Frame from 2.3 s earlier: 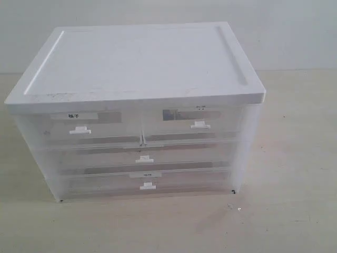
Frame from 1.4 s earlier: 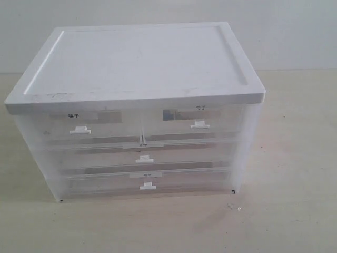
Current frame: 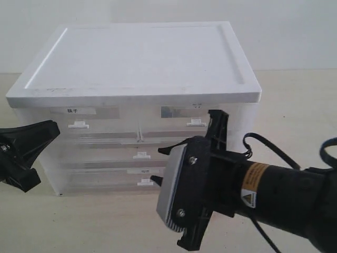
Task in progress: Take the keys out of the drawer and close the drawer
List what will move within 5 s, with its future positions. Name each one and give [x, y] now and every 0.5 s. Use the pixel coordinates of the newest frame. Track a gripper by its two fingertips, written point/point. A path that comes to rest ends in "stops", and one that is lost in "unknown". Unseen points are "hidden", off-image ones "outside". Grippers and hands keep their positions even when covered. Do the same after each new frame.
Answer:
wide translucent plastic drawer: [142, 146] [142, 146] [142, 146] [142, 146] [142, 144] [143, 141] [144, 141] [144, 141] [144, 141] [145, 139] [147, 144]
white plastic drawer cabinet: [139, 106] [139, 106] [139, 106] [139, 106] [139, 104] [139, 102] [140, 102] [140, 102] [140, 102] [141, 100] [142, 99]
robot's right gripper: [153, 180]/[160, 154] [141, 178]/[141, 153] [141, 179]/[142, 155] [139, 175]/[140, 152] [143, 172]/[144, 150] [150, 154]/[151, 147] [155, 161]/[156, 161] [159, 171]/[159, 164] [142, 166]/[143, 144] [143, 149]/[143, 147] [139, 159]/[139, 158]

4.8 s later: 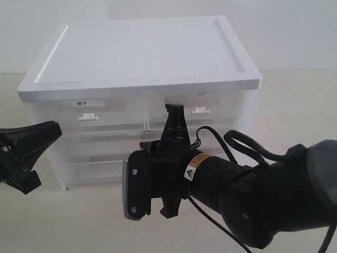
bunch of keys with blue fob: hidden hidden [179, 140] [180, 146] hidden hidden hidden hidden [181, 149] [183, 155] [183, 161]
wide translucent plastic drawer: [147, 137] [146, 153] [146, 165] [145, 170] [145, 170] [145, 170] [145, 171] [145, 171] [145, 175] [145, 183] [145, 189]
robot's right gripper: [142, 152]/[142, 152] [138, 176]/[138, 175] [134, 213]/[134, 212] [141, 240]/[141, 240] [157, 188]/[166, 158] [159, 209]/[159, 184] [162, 202]/[163, 188] [166, 198]/[168, 169] [175, 211]/[175, 186] [182, 213]/[182, 211] [182, 242]/[177, 206]

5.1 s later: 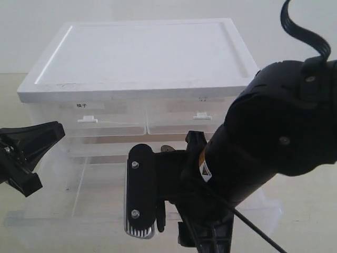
bunch of keys with blue fob: [183, 162] [184, 164] [186, 161] [189, 157] [190, 156] [190, 156] [191, 155] [194, 141] [199, 113] [205, 84] [207, 84]
wide translucent plastic drawer: [145, 190] [145, 190] [149, 187] [154, 182] stops
robot's left gripper: [65, 125]/[66, 126] [65, 125]/[66, 126] [65, 125]/[66, 126] [65, 125]/[66, 126] [65, 125]/[67, 126] [67, 127]/[69, 129] [67, 128]/[69, 129] [68, 128]/[69, 129] [69, 130]/[71, 131] [108, 201]/[108, 205] [115, 247]/[116, 251]
robot's right gripper: [180, 242]/[176, 205] [164, 168]/[176, 135] [176, 164]/[190, 138] [172, 152]/[192, 126] [179, 152]/[203, 128] [182, 168]/[204, 145] [184, 169]/[198, 152] [193, 153]/[195, 151] [199, 104]/[200, 102] [210, 78]/[211, 77] [210, 78]/[211, 77]

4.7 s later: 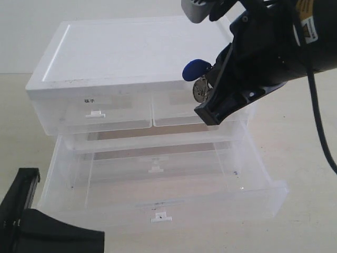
bunch of keys with blue fob: [206, 83] [207, 84] [207, 84] [207, 86] [207, 87] [206, 88] [206, 88] [206, 89] [206, 90] [206, 91] [206, 95]
wide translucent plastic drawer: [155, 181] [155, 181] [151, 151] [151, 144] [151, 137] [151, 133] [150, 130] stops
robot's left gripper: [116, 239]/[116, 244] [113, 229]/[114, 232] [102, 170]/[104, 172] [110, 181]/[111, 183] [100, 138]/[102, 140] [112, 167]/[113, 168] [104, 137]/[105, 138] [138, 181]/[140, 183] [127, 163]/[128, 164] [134, 160]/[135, 162] [146, 165]/[147, 167]
robot's right gripper: [210, 78]/[211, 77] [211, 79]/[212, 78] [210, 79]/[211, 78] [211, 81]/[212, 80] [210, 83]/[211, 82] [210, 84]/[211, 82] [211, 84]/[212, 83] [210, 85]/[211, 84] [211, 85]/[212, 84] [210, 86]/[211, 85] [210, 88]/[211, 87]

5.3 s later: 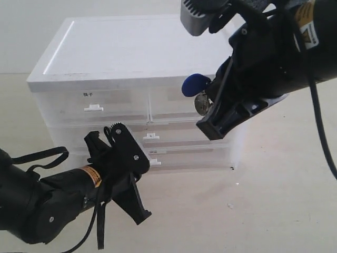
bunch of keys with blue fob: [205, 98] [179, 128] [156, 159] [154, 172] [152, 185] [151, 193] stops
robot's left gripper: [148, 165]/[149, 167] [127, 130]/[129, 132] [46, 92]/[49, 94] [41, 90]/[44, 92] [41, 92]/[44, 94] [41, 92]/[44, 94] [31, 117]/[33, 119] outside outside outside outside
robot's right gripper: [209, 93]/[210, 92] [186, 126]/[187, 124] [159, 154]/[160, 153] [146, 163]/[147, 162] [136, 166]/[147, 145] [151, 118]/[151, 117] [230, 40]/[230, 40] outside outside outside outside

